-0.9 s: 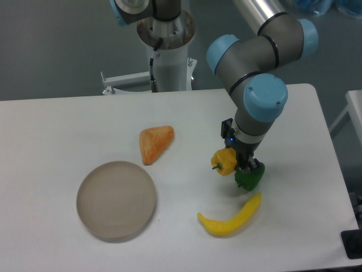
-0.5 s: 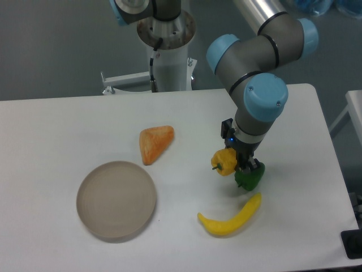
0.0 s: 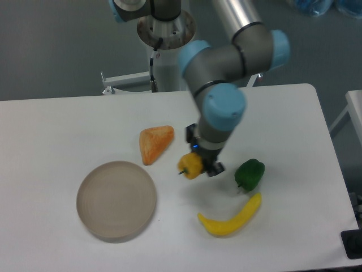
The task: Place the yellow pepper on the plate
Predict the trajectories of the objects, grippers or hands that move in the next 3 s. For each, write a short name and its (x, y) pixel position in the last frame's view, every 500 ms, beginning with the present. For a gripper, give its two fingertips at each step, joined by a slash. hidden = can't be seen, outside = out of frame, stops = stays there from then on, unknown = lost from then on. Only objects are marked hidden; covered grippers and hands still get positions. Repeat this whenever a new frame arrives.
yellow pepper: (192, 165) (148, 178) (116, 188) (111, 196) (110, 199) stops
gripper: (202, 161)/(202, 160) (156, 175)/(155, 175) (123, 183)/(120, 180) (121, 201)/(105, 177) (147, 199)/(128, 175) (203, 185)/(185, 159) (235, 168)/(220, 141)

